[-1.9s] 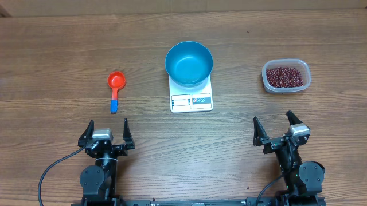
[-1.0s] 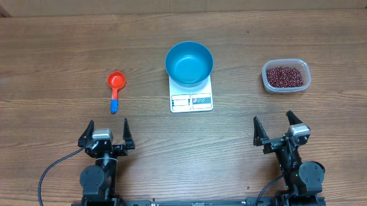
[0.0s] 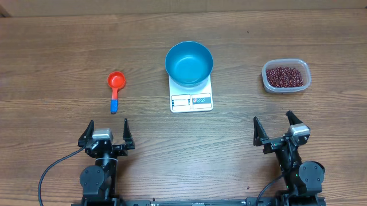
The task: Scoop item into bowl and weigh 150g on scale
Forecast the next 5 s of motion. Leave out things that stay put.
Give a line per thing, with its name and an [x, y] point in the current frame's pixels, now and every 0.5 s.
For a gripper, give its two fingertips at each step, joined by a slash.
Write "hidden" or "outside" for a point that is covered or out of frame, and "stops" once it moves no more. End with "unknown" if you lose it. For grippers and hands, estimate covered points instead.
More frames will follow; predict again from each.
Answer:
robot's left gripper: [94, 121]/[126, 120] [96, 121]/[127, 120] [97, 121]/[129, 121] [96, 107]/[128, 109] [110, 85]/[140, 88] [120, 78]/[146, 78] [121, 76]/[146, 76] [100, 83]/[123, 78] [101, 80]/[119, 76] [107, 79]/[122, 76] [109, 76]/[118, 75]

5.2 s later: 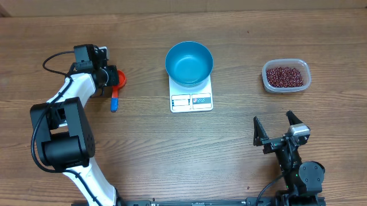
orange scoop with blue handle: [116, 88] [120, 86] [115, 76] [123, 79] [132, 82] [140, 85] [149, 85] [158, 85] [165, 88] [170, 92] [171, 91]
robot's left gripper: [109, 76]/[118, 75] [114, 77]/[115, 77] [103, 71]/[103, 71] [110, 86]/[111, 86] [123, 87]/[123, 87] [128, 85]/[129, 85] [142, 85]/[143, 85] [149, 87]/[149, 87] [151, 97]/[151, 97] [153, 99]/[153, 98] [155, 97]/[155, 97]
robot's right gripper: [257, 118]/[287, 112] [257, 118]/[287, 112] [257, 118]/[287, 112] [257, 118]/[287, 112] [241, 129]/[267, 112] [238, 133]/[258, 113] [228, 98]/[243, 88] [179, 89]/[193, 86] [172, 92]/[181, 92] [175, 92]/[179, 93] [176, 93]/[179, 94]

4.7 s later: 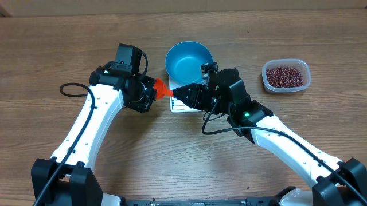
orange scoop with blue handle: [170, 92] [172, 91] [173, 90] [175, 90] [177, 89] [177, 89] [177, 89] [178, 89] [178, 89] [185, 89] [216, 86]
robot's left gripper: [154, 97]/[154, 97] [155, 97]/[156, 97] [158, 96]/[158, 95] [162, 94]/[162, 94] [163, 93]/[164, 93] [164, 93]/[164, 93] [164, 93]/[164, 93] [164, 94]/[164, 94] [163, 98]/[166, 91] [157, 101]/[165, 86] [146, 81]/[157, 73]
robot's right gripper: [175, 92]/[179, 93] [176, 93]/[178, 94] [176, 93]/[178, 94] [175, 93]/[178, 94] [177, 94]/[177, 94] [177, 94]/[177, 94] [175, 92]/[177, 93] [177, 90]/[178, 91] [178, 90]/[178, 90] [184, 90]/[184, 90] [214, 87]/[214, 87]

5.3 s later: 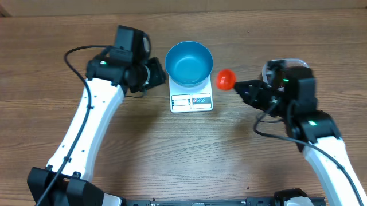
orange scoop with blue handle: [235, 84] [266, 91] [268, 93] stops
robot's left gripper: [159, 80]/[168, 77] [189, 93]/[197, 93] [195, 97]/[200, 97] [204, 110]/[204, 110] [200, 103]/[200, 103] [197, 98]/[197, 98] stops
robot's right gripper: [239, 87]/[239, 87] [269, 93]/[269, 93] [269, 95]/[269, 95] stops

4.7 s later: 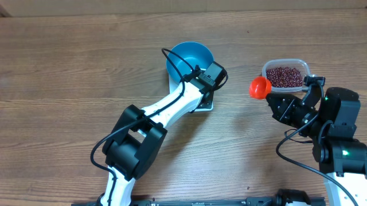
orange scoop with blue handle: [268, 95] [268, 95] [268, 95] [267, 96] [267, 101] stops
robot's left gripper: [195, 99]/[195, 99] [195, 99]/[195, 99] [195, 101]/[195, 101] [204, 84]/[204, 84] [221, 78]/[221, 79] [219, 83]/[219, 83] [214, 80]/[214, 80] [212, 80]/[212, 80] [209, 78]/[209, 78] [206, 81]/[206, 81] [197, 103]/[197, 103]
robot's right gripper: [268, 97]/[268, 97] [268, 97]/[268, 97] [268, 97]/[268, 97] [268, 97]/[268, 97] [267, 102]/[267, 102] [267, 102]/[267, 102] [267, 102]/[267, 102] [267, 102]/[267, 102] [267, 103]/[267, 103] stops

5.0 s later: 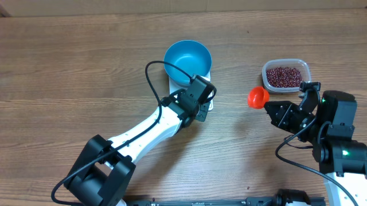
robot's left gripper: [197, 103]/[197, 103] [200, 99]/[200, 99] [197, 95]/[197, 95] [195, 98]/[195, 98] [195, 98]/[195, 98] [194, 99]/[194, 99] [195, 99]/[195, 99] [196, 99]/[196, 99] [201, 89]/[202, 89] [194, 77]/[194, 77] [178, 80]/[178, 80]

